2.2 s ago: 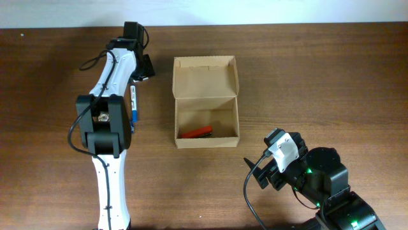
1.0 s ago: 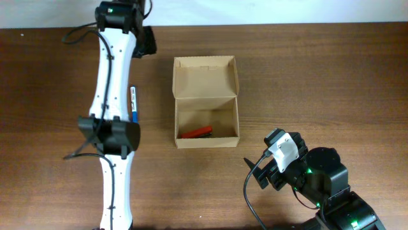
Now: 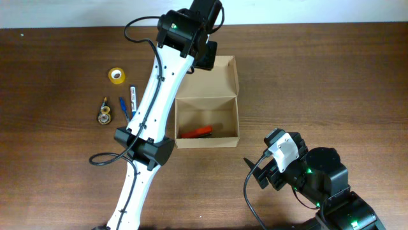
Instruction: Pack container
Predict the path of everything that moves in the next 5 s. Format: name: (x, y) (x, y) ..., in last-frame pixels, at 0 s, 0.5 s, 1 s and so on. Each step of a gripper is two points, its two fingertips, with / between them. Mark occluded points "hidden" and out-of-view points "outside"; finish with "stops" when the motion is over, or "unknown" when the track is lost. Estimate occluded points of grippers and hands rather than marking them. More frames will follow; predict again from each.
robot's left gripper: (192, 60)/(208, 62) (177, 71)/(194, 74) (202, 95)/(214, 104) (224, 113)/(229, 127) (228, 113)/(231, 127) (230, 115)/(232, 129) (230, 117)/(232, 131) (228, 116)/(231, 135) (229, 116)/(231, 136) (215, 91)/(223, 114) (142, 78)/(166, 88)

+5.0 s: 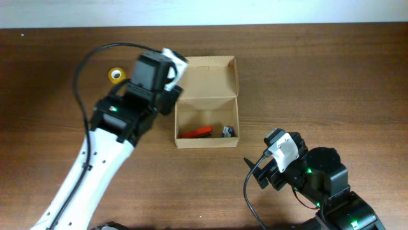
robot's left gripper: (147, 77)/(170, 89) (99, 82)/(125, 82) (98, 92)/(122, 91) (92, 99)/(115, 98) (94, 116)/(115, 115) (87, 115)/(112, 115) (89, 116)/(117, 117) (91, 115)/(117, 116) (98, 116)/(116, 115) (103, 116)/(115, 115) (103, 118)/(115, 117)

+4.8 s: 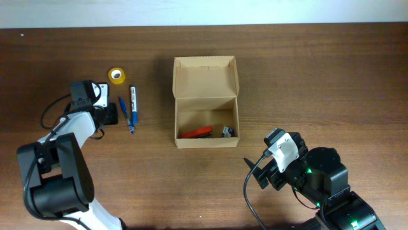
robot's left gripper: (103, 116)/(115, 115) (98, 109)/(112, 108) (146, 98)/(160, 103) (191, 99)/(199, 110) (192, 107)/(196, 120) (191, 110)/(194, 123) (191, 109)/(194, 122) (192, 105)/(196, 121) (188, 77)/(199, 94) (128, 76)/(145, 84) (110, 77)/(144, 87)

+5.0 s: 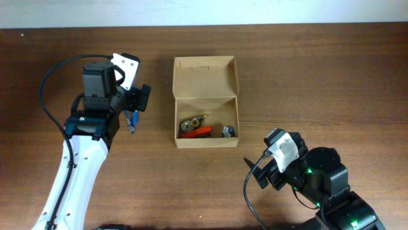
yellow tape roll: hidden hidden (117, 75) (117, 75) (117, 76) (116, 76) (114, 75) (116, 66) hidden hidden hidden
robot's left gripper: (110, 77)/(144, 87) (101, 76)/(135, 75) (90, 60)/(121, 56) (104, 72)/(132, 68) (107, 78)/(134, 75) (106, 78)/(124, 76) (109, 80)/(122, 78) (111, 74)/(125, 73) (141, 42)/(156, 44) (162, 33)/(178, 38) (174, 62)/(190, 68)

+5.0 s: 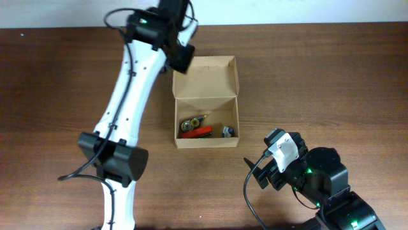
robot's left gripper: (174, 62)/(190, 68) (197, 83)/(210, 92) (211, 103)/(222, 113) (218, 105)/(228, 115) (219, 107)/(229, 117) (218, 107)/(229, 118) (217, 107)/(229, 119) (188, 94)/(204, 105) (143, 96)/(163, 101) (122, 103)/(141, 102) (126, 103)/(144, 102)

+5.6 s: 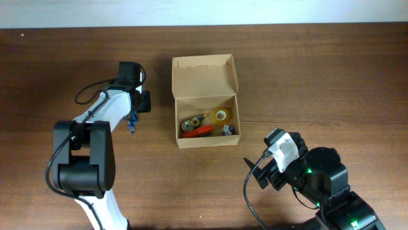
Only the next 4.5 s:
white marker with blue cap: (134, 104) hidden hidden hidden hidden hidden hidden hidden (203, 119) (203, 119)
robot's left gripper: (131, 107)/(144, 106) (138, 107)/(140, 106) (140, 103)/(142, 103) (173, 80)/(176, 81) (203, 96)/(205, 98) (205, 109)/(206, 111) (201, 118)/(201, 120) (202, 113)/(204, 127) (201, 94)/(206, 110) (158, 92)/(171, 103)

